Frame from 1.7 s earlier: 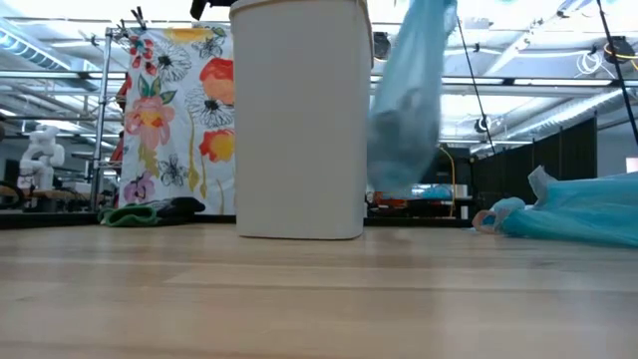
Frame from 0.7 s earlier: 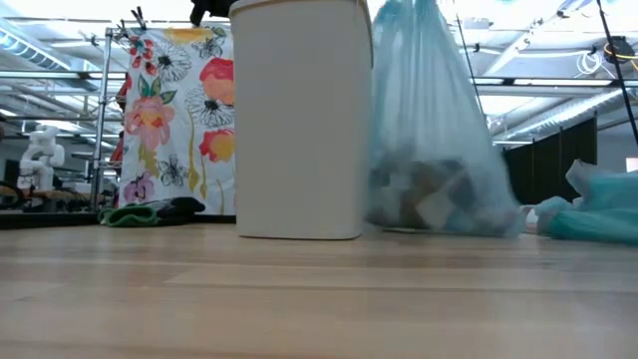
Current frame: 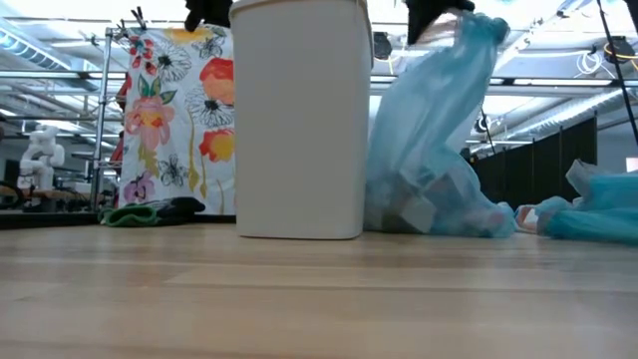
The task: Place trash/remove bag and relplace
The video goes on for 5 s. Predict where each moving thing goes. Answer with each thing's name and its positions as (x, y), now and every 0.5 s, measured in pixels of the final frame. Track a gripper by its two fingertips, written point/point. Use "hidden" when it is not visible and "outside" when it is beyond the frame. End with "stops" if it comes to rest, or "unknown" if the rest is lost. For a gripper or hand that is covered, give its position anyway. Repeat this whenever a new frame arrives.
filled blue trash bag: (435, 150) (436, 163) (441, 177) (455, 190) (446, 193) (448, 192) (456, 193) stops
robot's left gripper: (249, 30)/(249, 30) (237, 38)/(237, 38) (235, 34)/(235, 34) (235, 35)/(235, 35) (235, 35)/(235, 35) (235, 35)/(235, 35) (235, 36)/(235, 36) (235, 37)/(235, 37) (229, 45)/(229, 45) (225, 49)/(225, 49) (223, 51)/(223, 51)
robot's right gripper: (412, 43)/(412, 43) (409, 105)/(409, 105) (393, 169)/(393, 169) (423, 203)/(423, 203) (400, 223)/(401, 223) (396, 185)/(402, 189) (415, 153)/(424, 164) (420, 114)/(430, 122) (409, 159)/(421, 165) (428, 142)/(441, 146) (450, 144)/(464, 145)

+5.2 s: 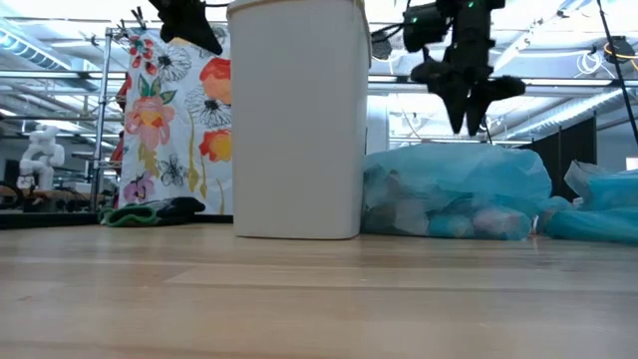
empty blue trash bag: (606, 209) (606, 209) (606, 209) (606, 212) (607, 219) (609, 211) (596, 138) (558, 65) (504, 41) (451, 17) (406, 2)
robot's right gripper: (457, 135)/(471, 137) (511, 97)/(529, 97) (573, 124)/(624, 114) (591, 209)/outside (587, 242)/outside (607, 237)/(613, 235) (614, 114)/(614, 114) (510, 40)/(510, 40) outside outside outside

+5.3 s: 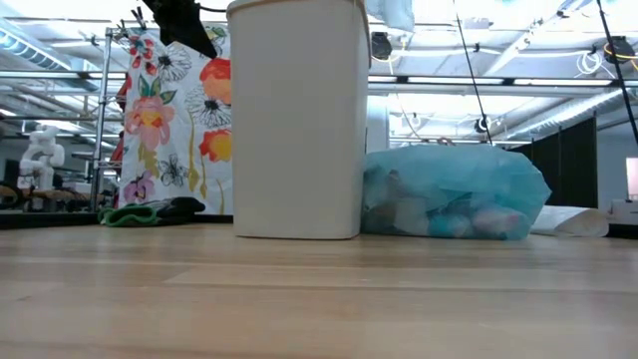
empty blue trash bag: (387, 2) hidden hidden (365, 5) hidden hidden hidden hidden hidden hidden hidden
robot's left gripper: (214, 57)/(214, 57) (213, 58)/(213, 58) (209, 61)/(209, 61) (208, 62)/(208, 62) (219, 48)/(219, 48) (222, 21)/(222, 21) outside outside outside outside outside
robot's right gripper: outside outside outside outside outside (308, 12)/(308, 12) (312, 18)/(312, 18) (313, 26)/(313, 26) (311, 21)/(315, 34) stops

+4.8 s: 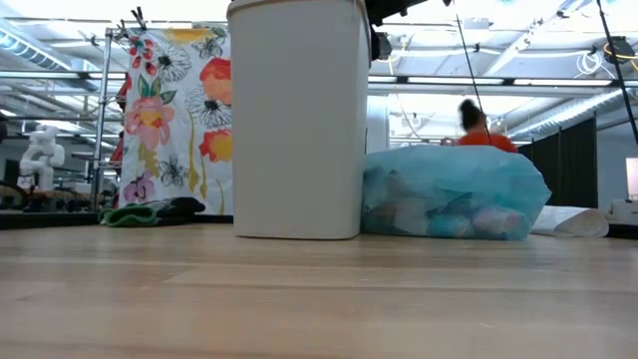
robot's right gripper: (310, 18)/(316, 37) (309, 17)/(316, 37) (310, 19)/(316, 38) (309, 18)/(316, 37) (308, 15)/(314, 35) (334, 1)/(340, 24) outside (366, 9)/(375, 26) outside outside (352, 1)/(352, 1)

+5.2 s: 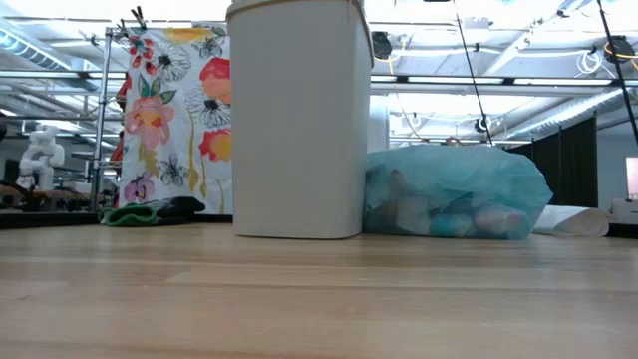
empty blue trash bag: hidden hidden (324, 30) (324, 40) (324, 40) (323, 41) (315, 45) (309, 47) stops
robot's left gripper: outside outside (240, 5)/(240, 5) (231, 13)/(231, 13) outside outside (282, 27)/(282, 27) (247, 36)/(247, 36) (243, 10)/(243, 10) outside outside
robot's right gripper: outside outside outside (352, 30)/(352, 30) (340, 21)/(340, 21) (334, 13)/(334, 13) (357, 11)/(357, 11) (365, 40)/(365, 40) (370, 47)/(370, 47) (363, 9)/(363, 9) (362, 17)/(362, 17)

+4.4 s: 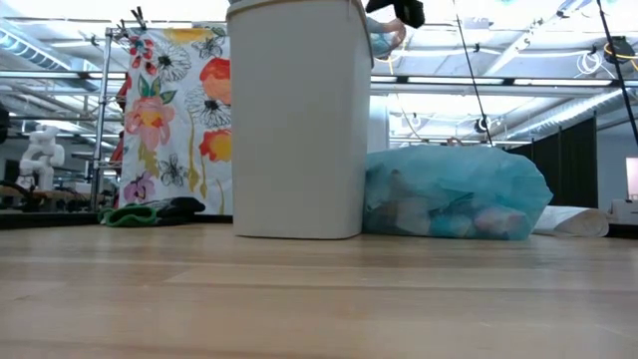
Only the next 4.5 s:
filled blue trash bag: (456, 192) (456, 192) (456, 192) (456, 192) (457, 192) (461, 192) (469, 192) stops
empty blue trash bag: (307, 48) (307, 48) (307, 49) (307, 57) (308, 62) (314, 64) (324, 59) stops
white trash bin: (299, 116) (299, 116) (299, 116) (299, 116) (301, 115) (314, 114) (346, 112) stops
robot's left gripper: outside outside (304, 18)/(304, 18) (278, 50)/(278, 50) (262, 84)/(262, 84) (264, 77)/(264, 77) (267, 56)/(267, 56) (258, 36)/(258, 36) (246, 47)/(246, 47) (250, 40)/(250, 40)
robot's right gripper: (369, 14)/(369, 14) (358, 14)/(358, 14) (364, 33)/(364, 33) (365, 61)/(365, 61) (376, 65)/(376, 65) (387, 82)/(387, 82) (394, 66)/(394, 66) (400, 56)/(400, 56) (398, 42)/(398, 42) (397, 29)/(397, 29)

